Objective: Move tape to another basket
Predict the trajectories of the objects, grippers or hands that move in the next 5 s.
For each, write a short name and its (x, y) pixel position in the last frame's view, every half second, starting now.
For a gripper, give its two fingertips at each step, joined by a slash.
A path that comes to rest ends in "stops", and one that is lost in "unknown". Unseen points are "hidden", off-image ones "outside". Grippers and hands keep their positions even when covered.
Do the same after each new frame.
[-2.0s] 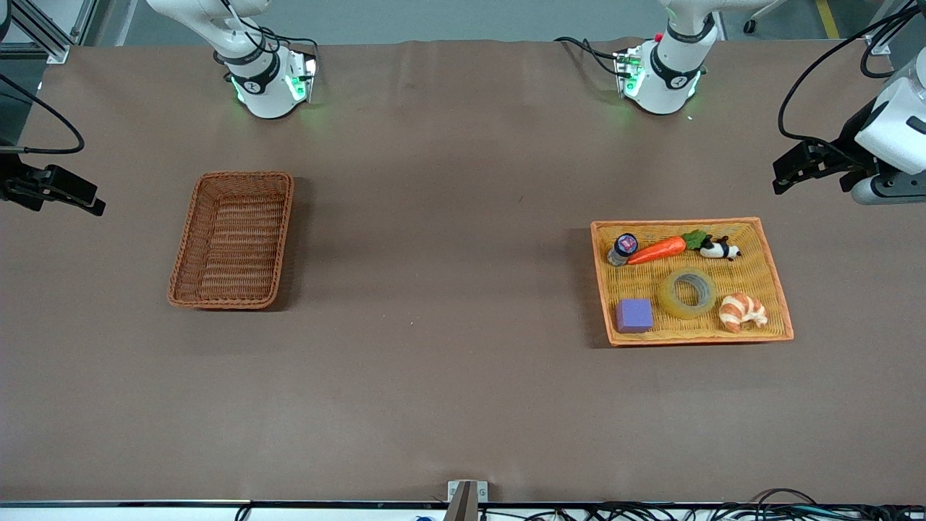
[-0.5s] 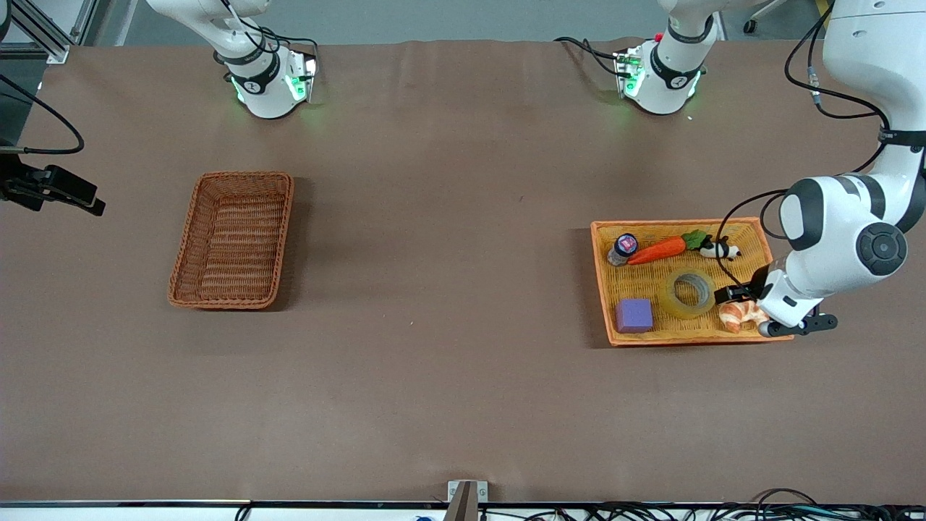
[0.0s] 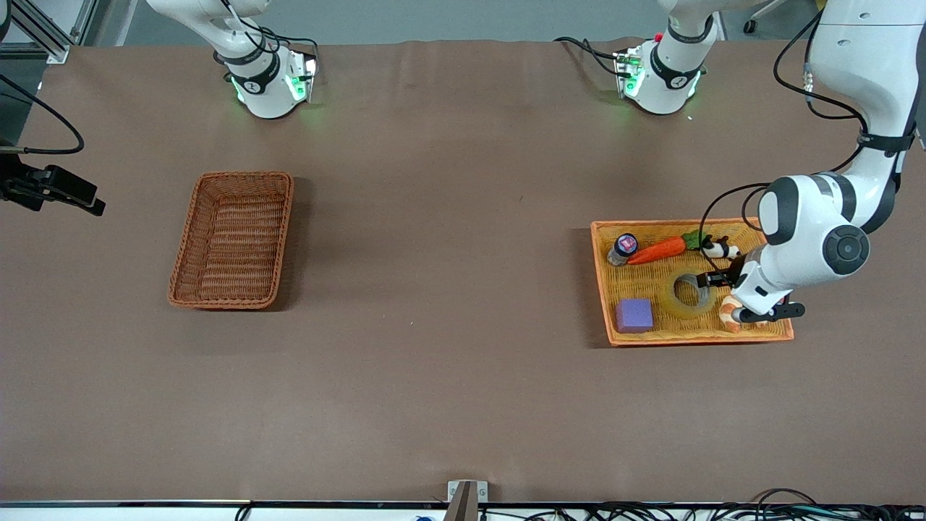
yellow tape roll: (686, 294) (684, 292) (637, 288) (558, 283) (479, 278) (452, 279) (441, 282) stops
robot's left gripper: (701, 283)/(726, 280) (693, 283)/(710, 281) (702, 298)/(711, 297) (626, 286)/(636, 284) (492, 267)/(501, 264) (453, 274)/(462, 271) (450, 293)/(485, 281) (598, 300)/(644, 278) (773, 251)/(830, 235) (785, 198)/(839, 185) (768, 195)/(823, 184)
robot's right gripper: (43, 205)/(100, 210) (43, 205)/(100, 210) (41, 205)/(98, 210) (40, 205)/(97, 210) (40, 205)/(97, 210) (40, 205)/(97, 210) (41, 206)/(98, 210) (136, 220)/(193, 218) (343, 259)/(388, 262) (392, 276)/(431, 275) (396, 285)/(435, 283)

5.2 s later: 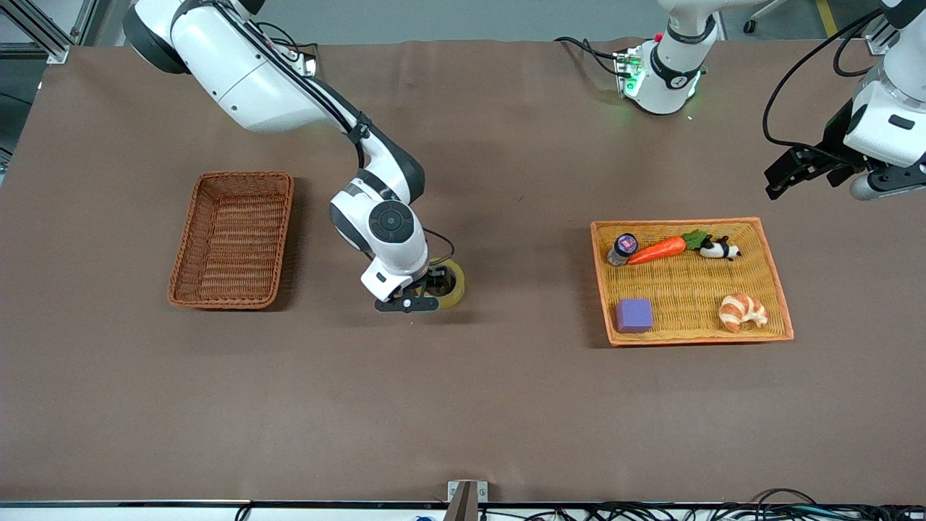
yellow tape roll: (440, 282) (439, 283) (438, 285) (425, 292) (345, 281) (259, 266) (218, 251) (220, 247) (230, 248) stops
robot's right gripper: (398, 289)/(436, 288) (404, 291)/(431, 291) (410, 291)/(426, 290) (402, 293)/(411, 294) (332, 281)/(343, 283) (219, 272)/(230, 271) (188, 262)/(198, 260) (197, 254)/(206, 251) (209, 254)/(218, 252) (191, 257)/(226, 247) (115, 253)/(163, 249)

